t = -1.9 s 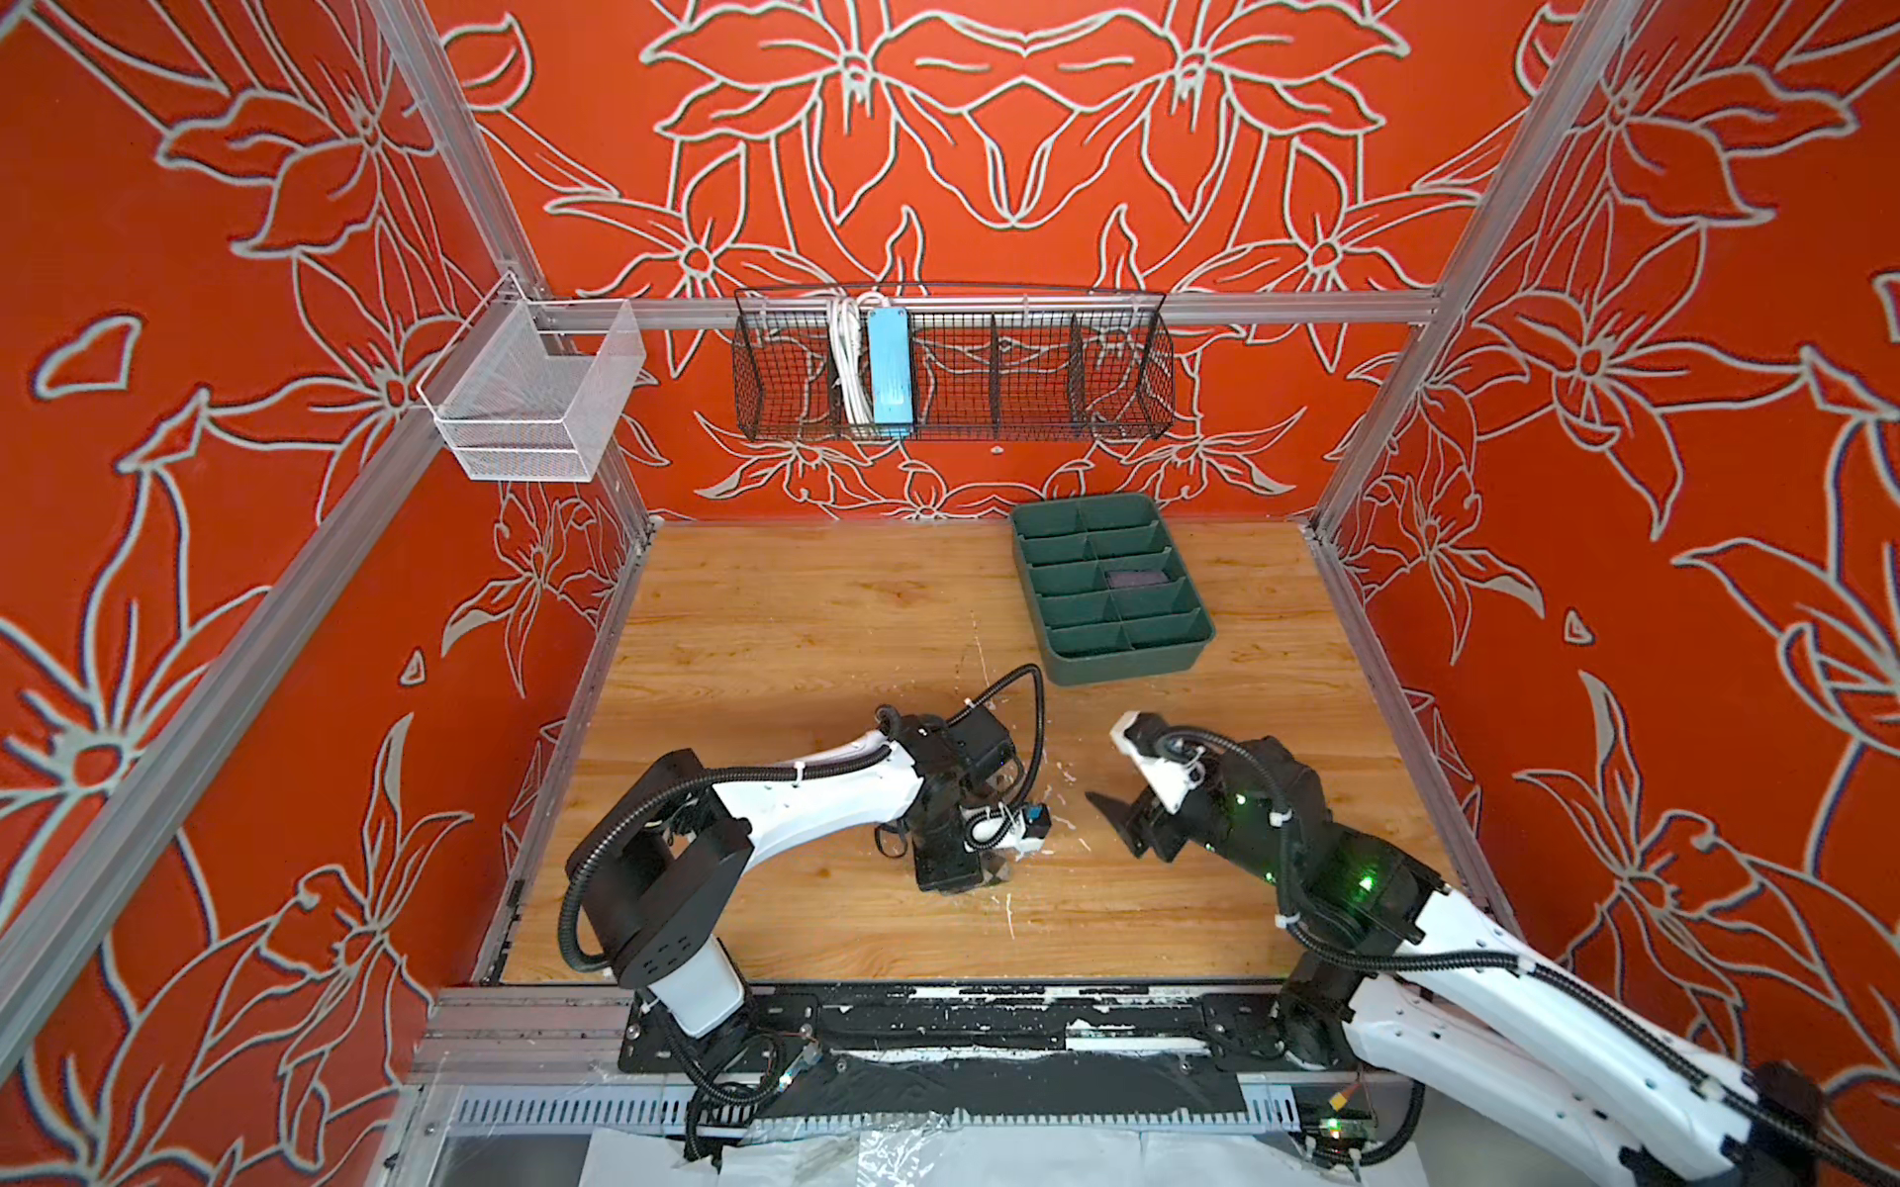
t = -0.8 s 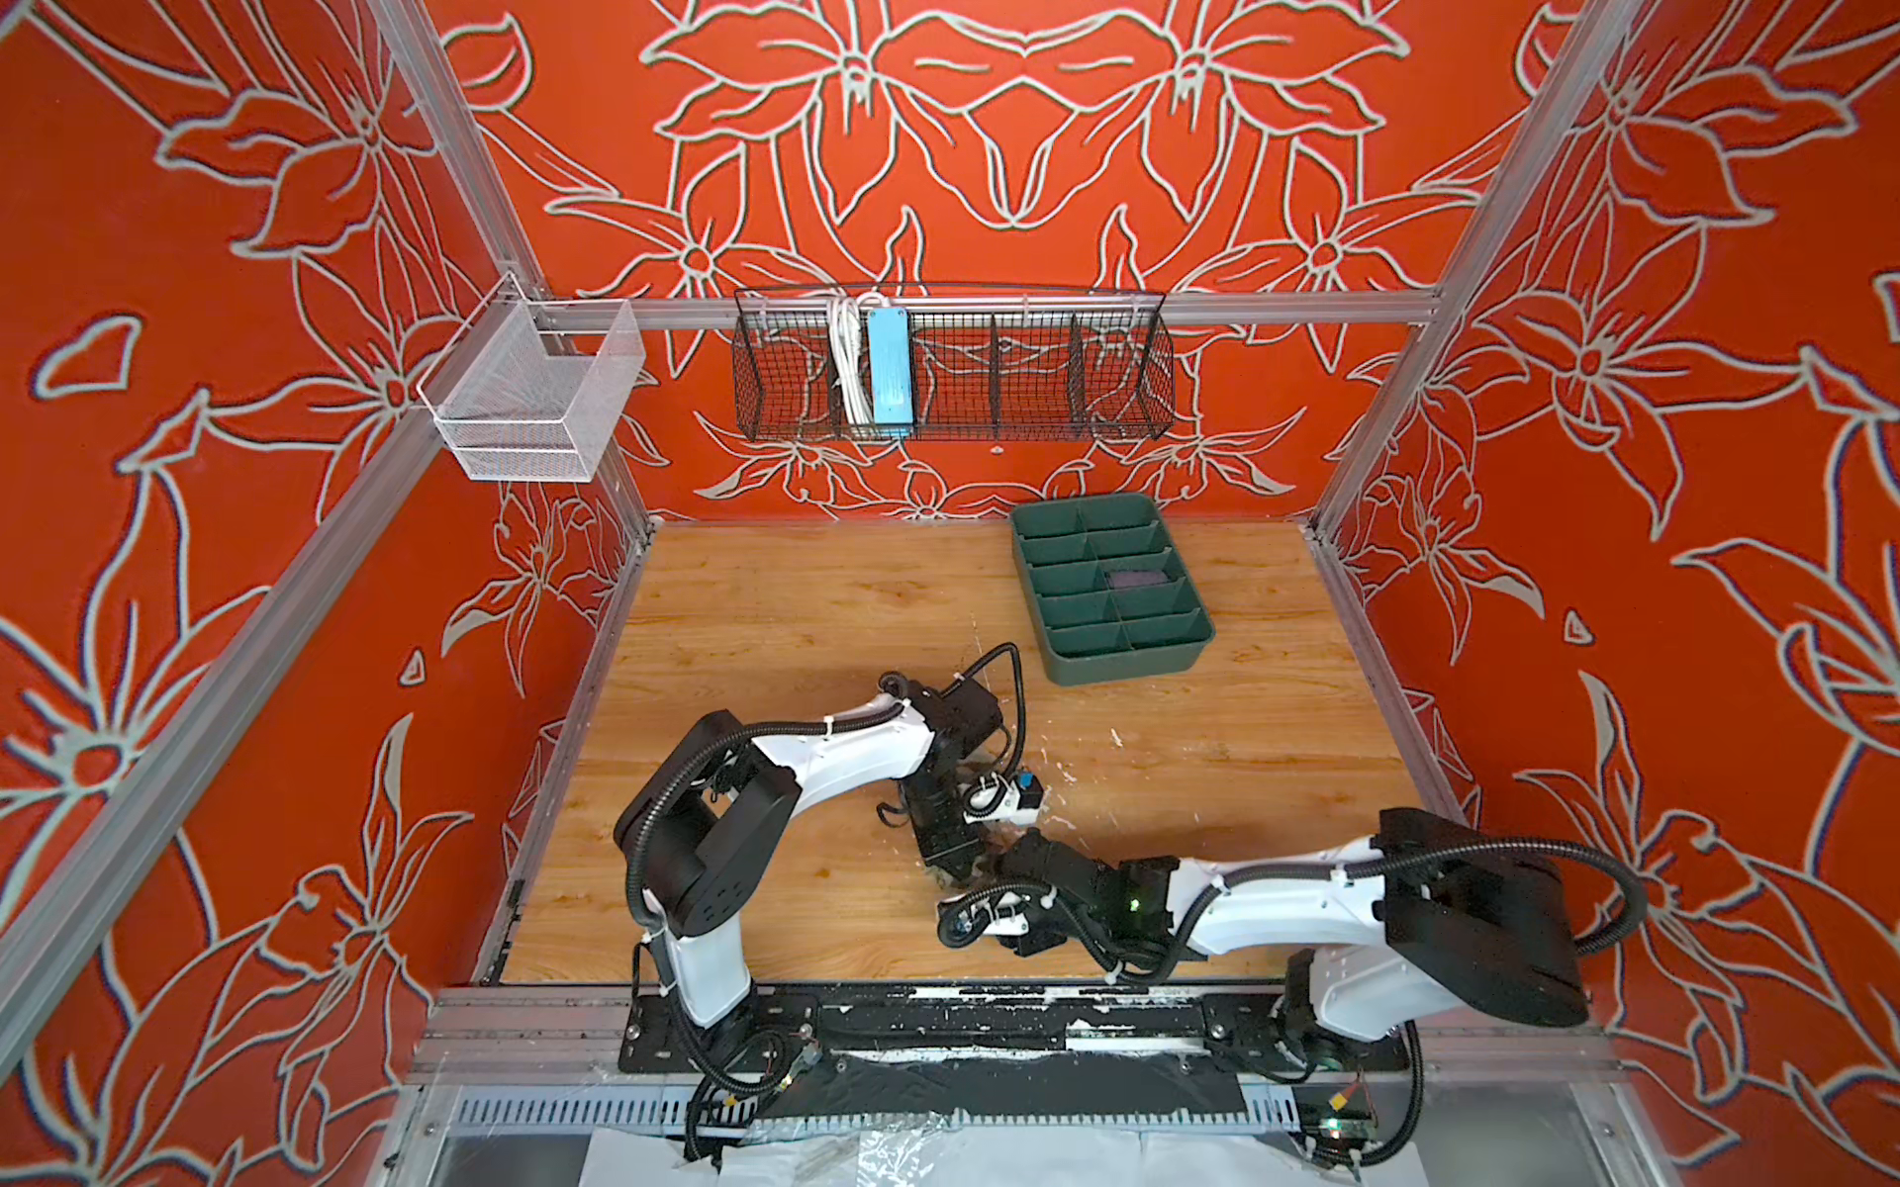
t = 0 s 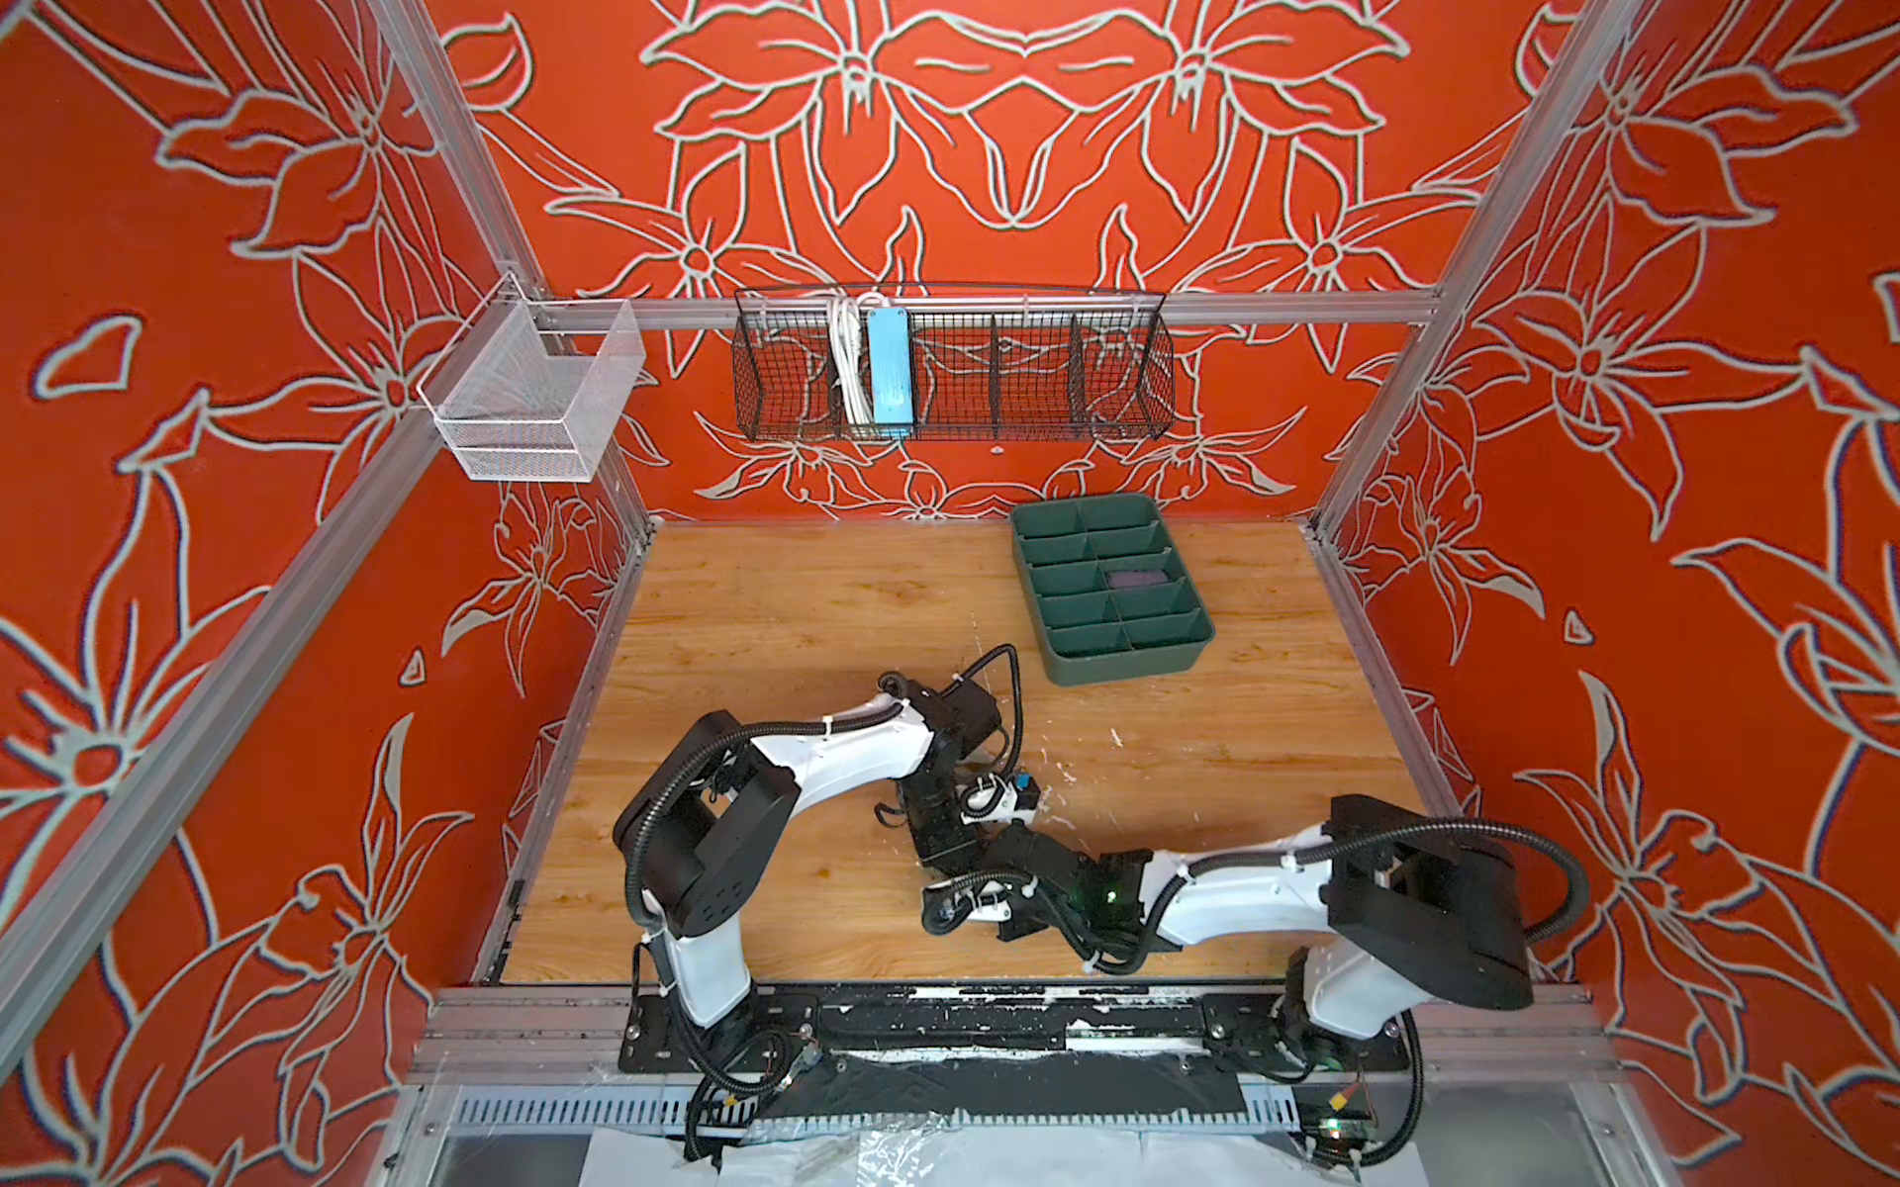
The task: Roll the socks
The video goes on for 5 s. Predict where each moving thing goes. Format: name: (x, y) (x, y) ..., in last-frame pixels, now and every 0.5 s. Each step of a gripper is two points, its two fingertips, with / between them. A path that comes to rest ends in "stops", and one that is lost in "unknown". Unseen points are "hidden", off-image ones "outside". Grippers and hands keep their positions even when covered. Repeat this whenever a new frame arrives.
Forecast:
tan patterned socks: (959, 867) (955, 850) (967, 836) (979, 824) (980, 810) (977, 783) (981, 818) (992, 834) (983, 837) hidden (989, 837)
left gripper: (944, 869)/(962, 864) (900, 789)/(920, 817) (928, 815)/(943, 848) (978, 846)/(996, 865) (992, 829)/(1015, 844) (980, 799)/(1008, 809) (970, 830)/(995, 827) (971, 837)/(992, 831) (968, 837)/(989, 831) (950, 831)/(974, 825) (864, 748)/(915, 792)
right gripper: (947, 893)/(959, 872) (953, 889)/(959, 860) (974, 870)/(978, 842) (986, 843)/(992, 821) (990, 825)/(996, 802) (1053, 768)/(1071, 737) (1064, 815)/(1092, 773) (1015, 881)/(1033, 834) (980, 864)/(989, 840) (974, 858)/(983, 834) (997, 855)/(1001, 828)

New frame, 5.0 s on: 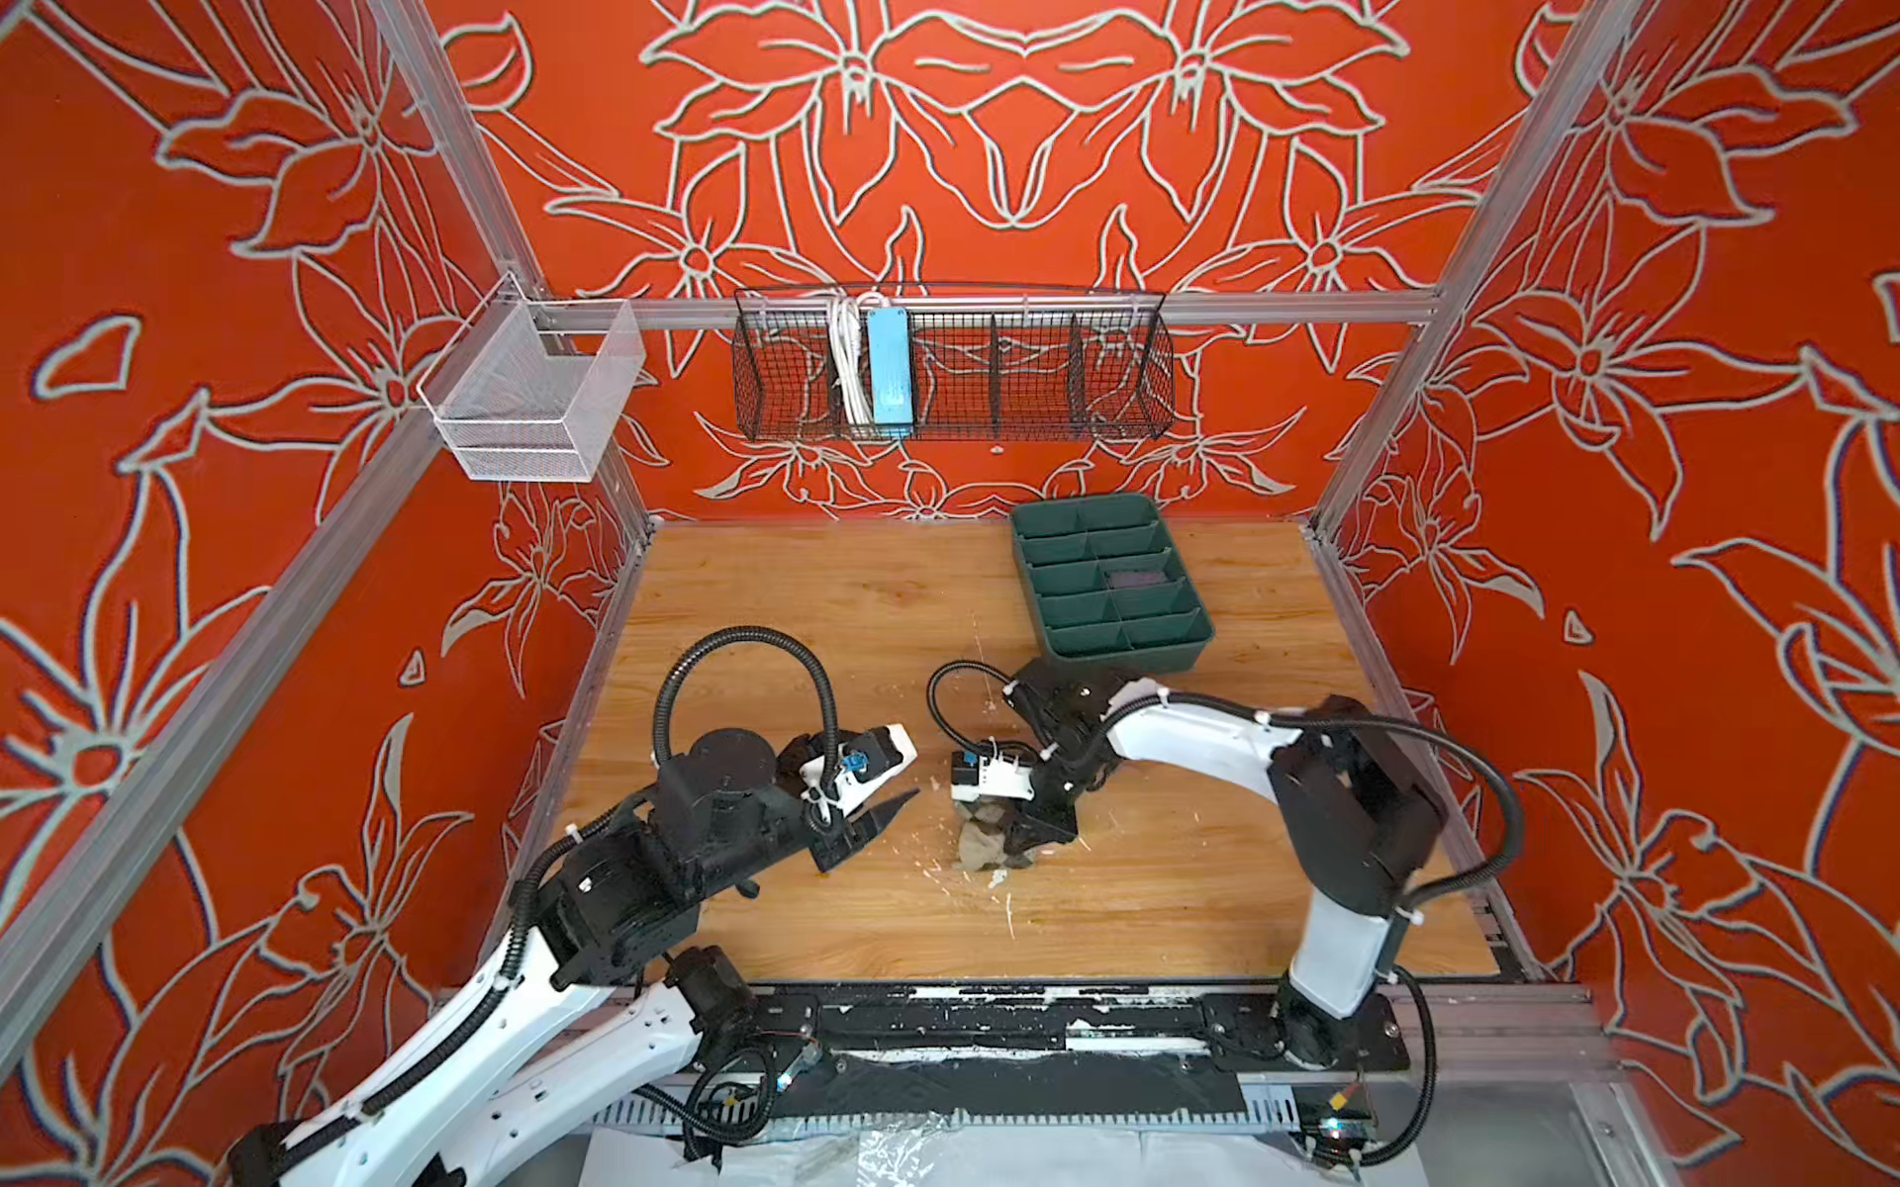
left gripper: (864, 748)/(914, 792) (972, 818)/(1001, 839) (997, 822)/(1024, 834) (994, 807)/(1021, 816) (1000, 839)/(1021, 836) (998, 841)/(1019, 835) (986, 830)/(1006, 824) (945, 821)/(975, 798) (825, 685)/(899, 763) (994, 834)/(1021, 849) (991, 839)/(1018, 849)
right gripper: (997, 855)/(1001, 828) (1005, 834)/(1005, 807) (1009, 819)/(1012, 795) (1072, 727)/(1101, 691) (1114, 781)/(1143, 743) (1039, 859)/(1052, 830) (1004, 866)/(1013, 842) (1001, 878)/(1007, 852) (1006, 872)/(1003, 843) (994, 846)/(997, 822) (1037, 794)/(1051, 761)

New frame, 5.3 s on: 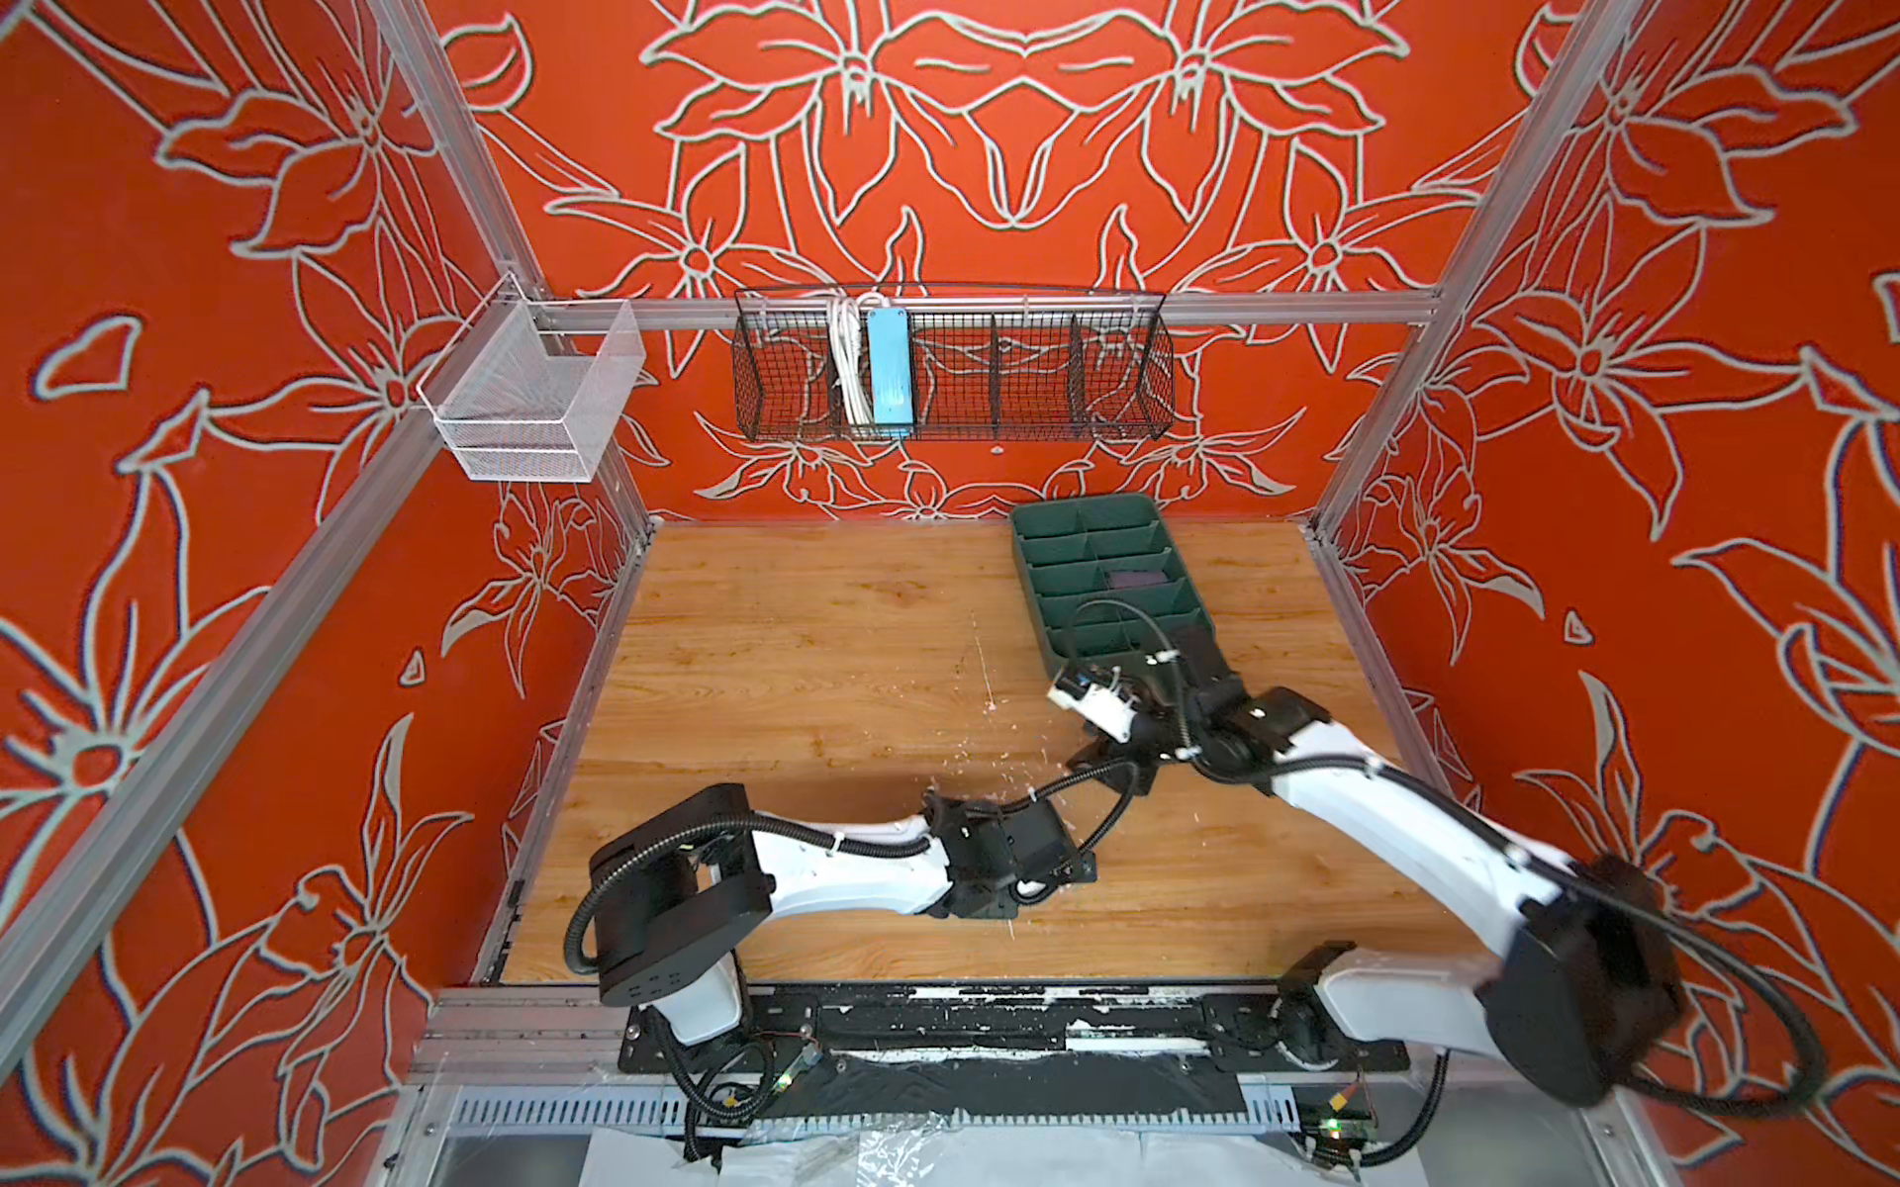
tan patterned socks: hidden hidden (1009, 858) hidden (1027, 817) (1087, 632) hidden hidden (1050, 630) (1019, 680) (1003, 702)
green divided tray: (1110, 585) (1110, 585) (1110, 585) (1110, 585) (1110, 585) (1110, 585) (1110, 586) (1105, 599) (1096, 625) (1074, 686) (1058, 705)
purple sock roll: (1137, 582) (1137, 582) (1137, 582) (1137, 582) (1137, 582) (1137, 582) hidden hidden hidden (1105, 673) (1089, 694)
left gripper: (989, 843)/(1015, 849) (989, 867)/(1010, 862) (990, 852)/(1009, 846) (979, 846)/(1001, 837) (958, 832)/(989, 824) (881, 753)/(928, 771) stops
right gripper: (1063, 763)/(1084, 724) (1087, 795)/(1114, 763) (1009, 883)/(1019, 855) (997, 876)/(1008, 853) (1025, 832)/(1034, 809) (1084, 640)/(1094, 620) (1074, 613)/(1077, 595) (1068, 622)/(1071, 604) (1057, 642)/(1059, 624) (1027, 690)/(1027, 673) (1003, 712)/(1003, 694)

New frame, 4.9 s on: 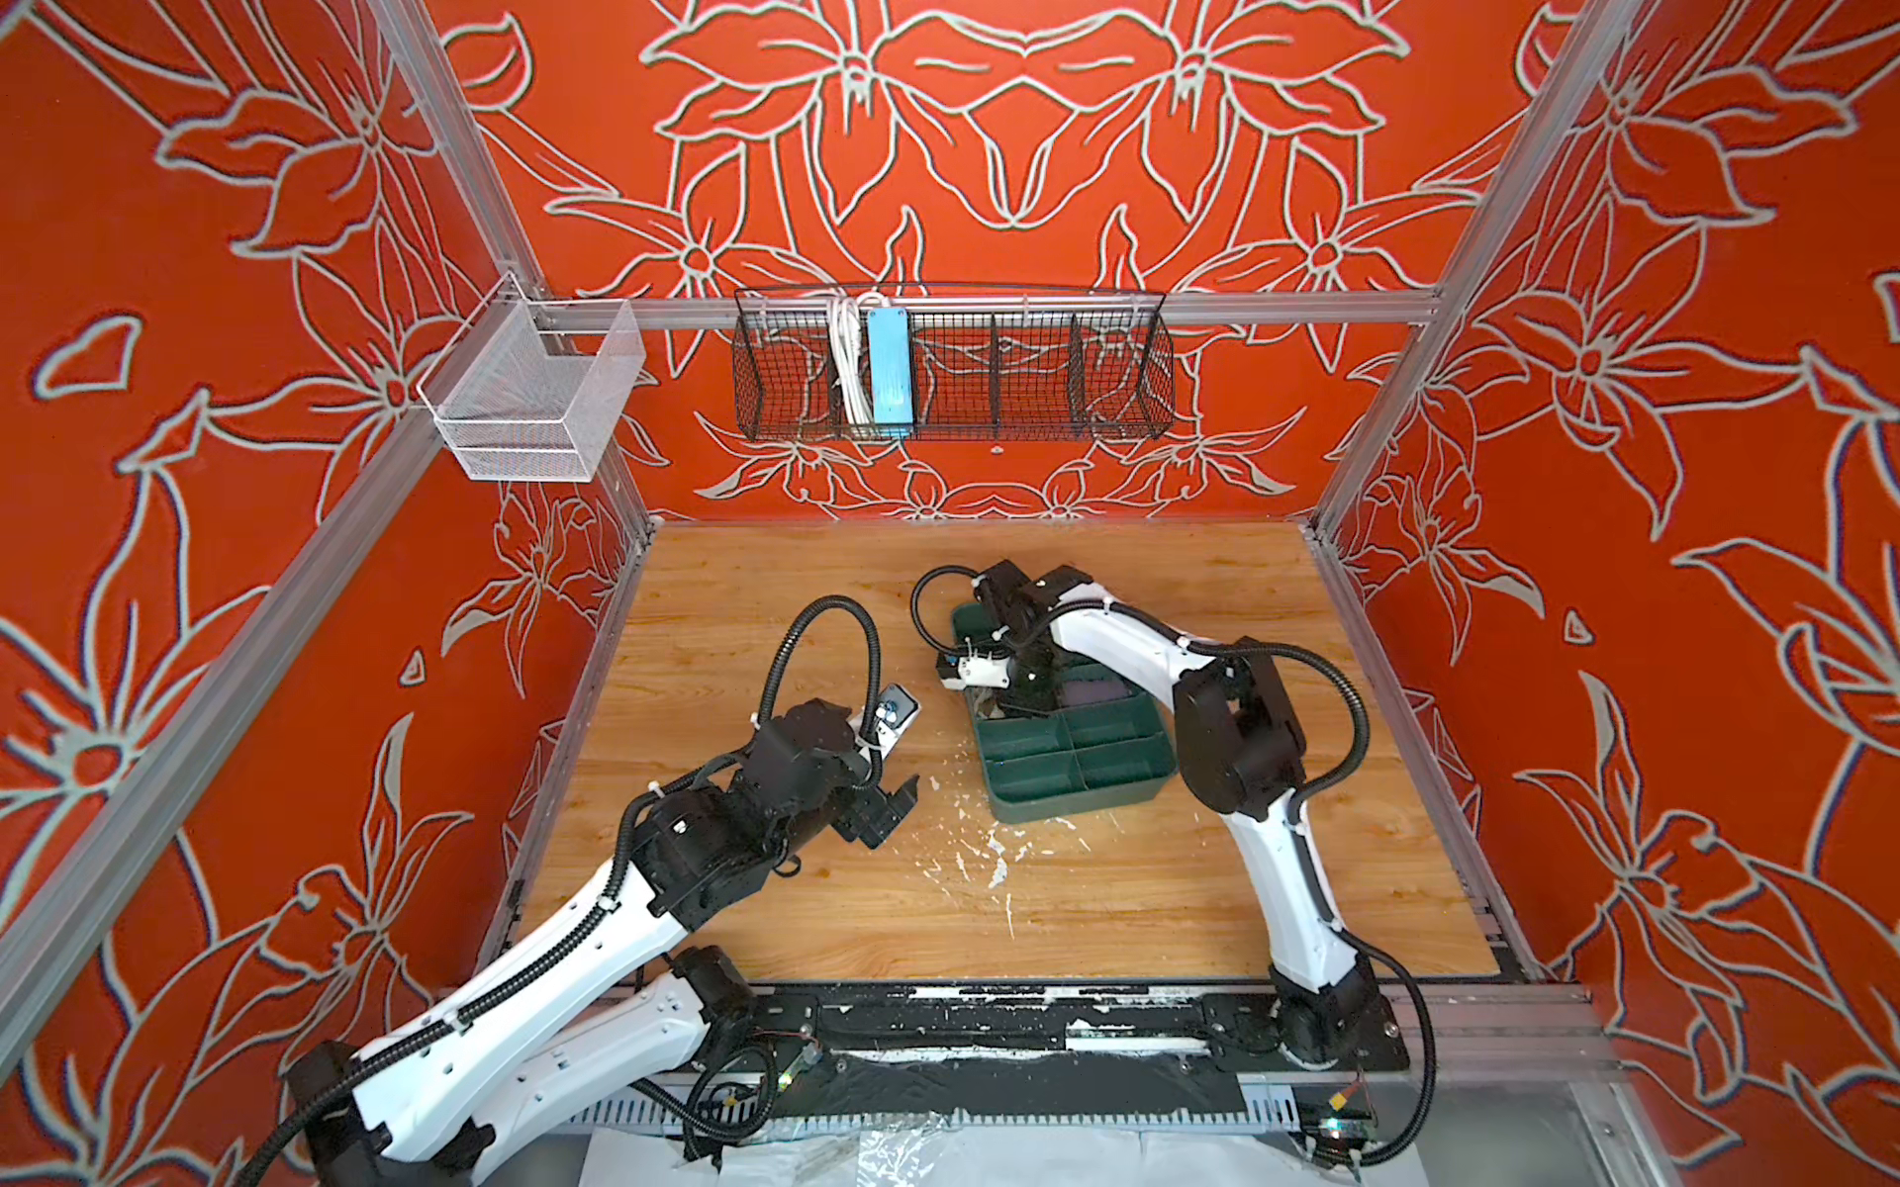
tan patterned socks: (1003, 703) (1001, 700) (1001, 700) (1001, 700) (1001, 700) (1001, 700) (982, 699) (935, 695) (911, 700) stops
green divided tray: (1060, 706) (1054, 703) (1054, 703) (1054, 703) (1054, 703) (1054, 703) (1035, 702) (986, 698) (962, 703) stops
purple sock roll: (1089, 694) (1087, 694) (1087, 694) (1087, 694) (1087, 694) (1087, 694) (1068, 694) (1021, 694) (1001, 697) stops
left gripper: (876, 760)/(917, 775) (878, 762)/(920, 779) (861, 745)/(911, 771) (820, 706)/(892, 757) (821, 715)/(886, 749) (822, 724)/(879, 741) (817, 728)/(874, 735) (803, 725)/(870, 733) (742, 699)/(818, 696) (734, 707)/(784, 704) (760, 708)/(811, 705)
right gripper: (1003, 712)/(1003, 694) (1001, 712)/(1001, 694) (1004, 708)/(1003, 687) (1018, 699)/(1012, 677) (1062, 704)/(1057, 679) (1105, 709)/(1102, 681) (1112, 711)/(1110, 682) (1066, 707)/(1066, 680) (1072, 683)/(1081, 651) (1167, 684)/(1223, 668) (1177, 729)/(1274, 711)

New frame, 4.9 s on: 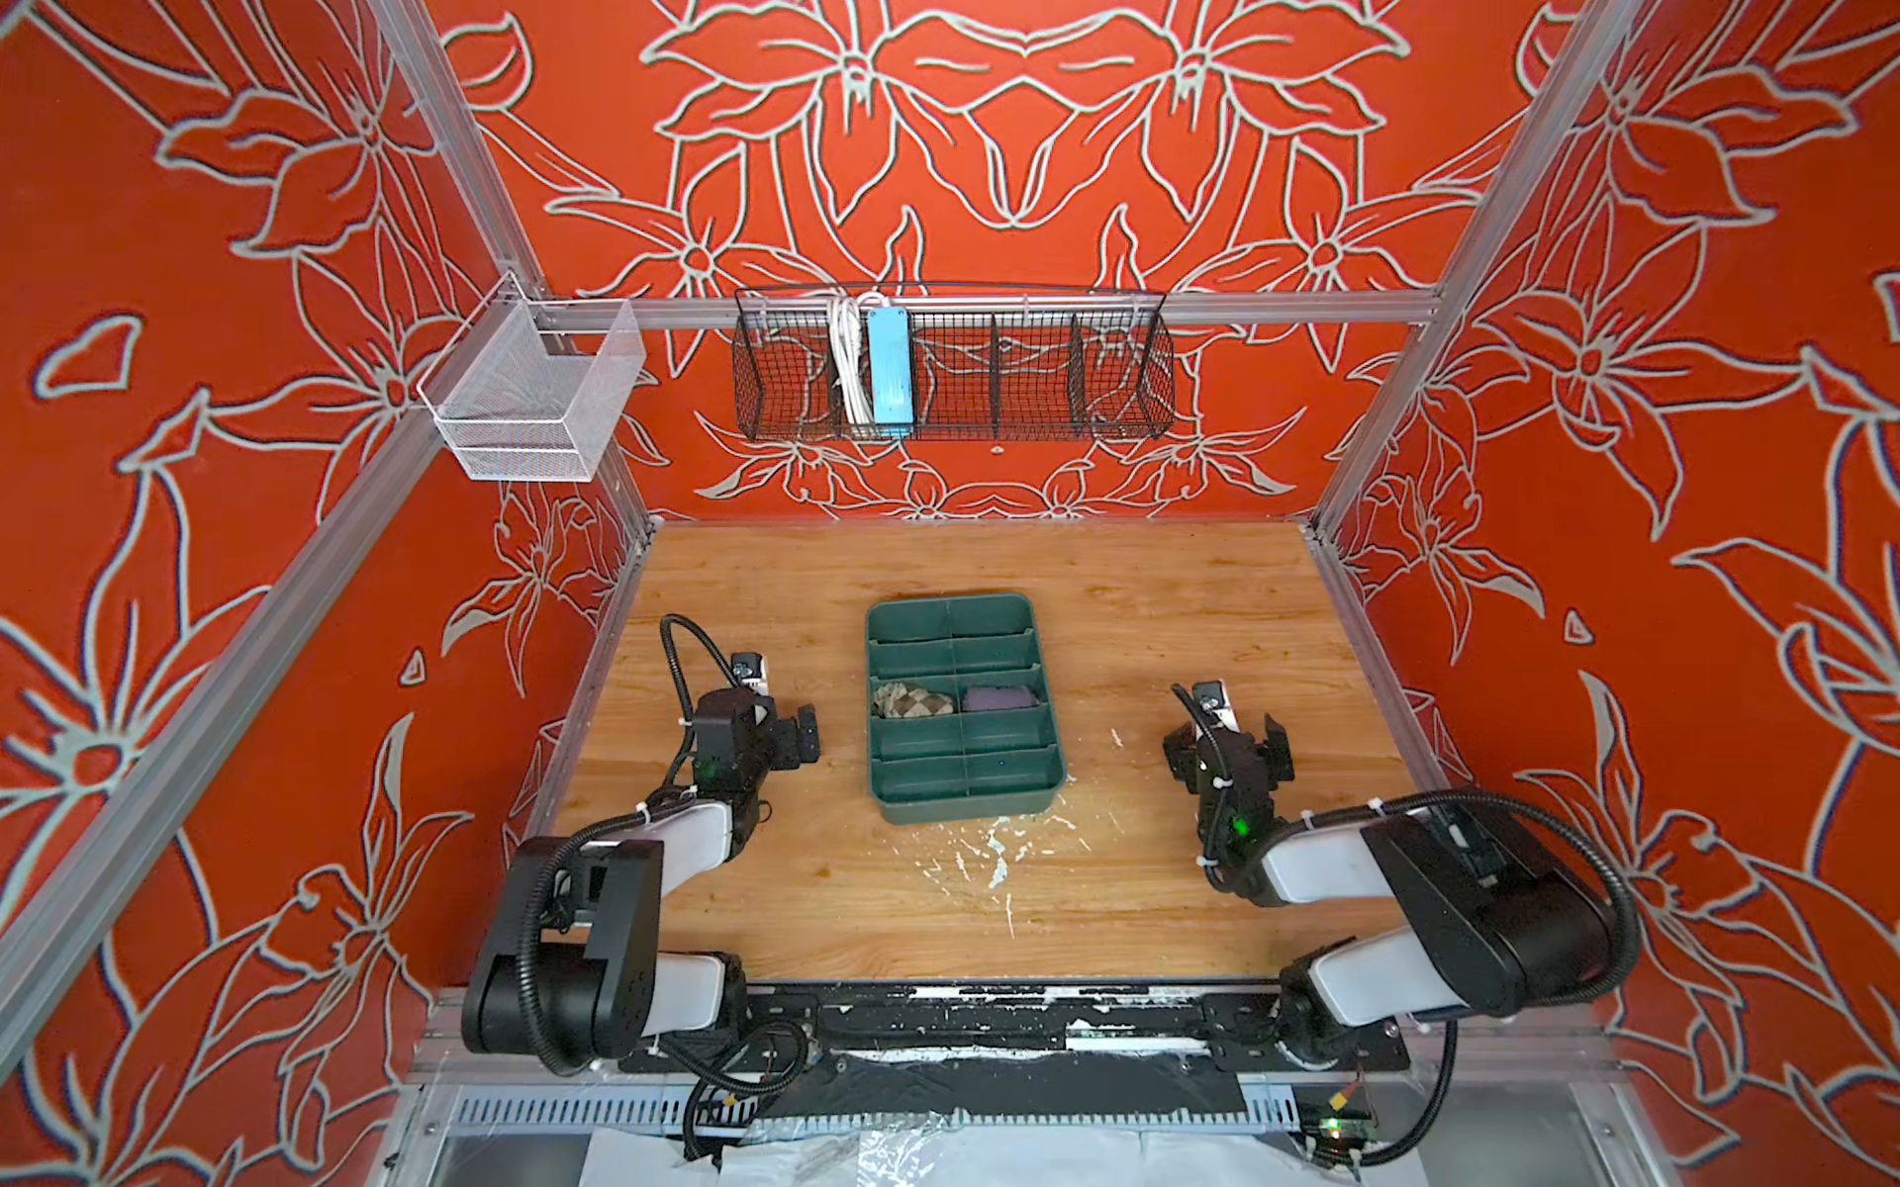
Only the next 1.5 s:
right gripper: (1170, 739)/(1271, 715) (1199, 699)/(1285, 696) stops

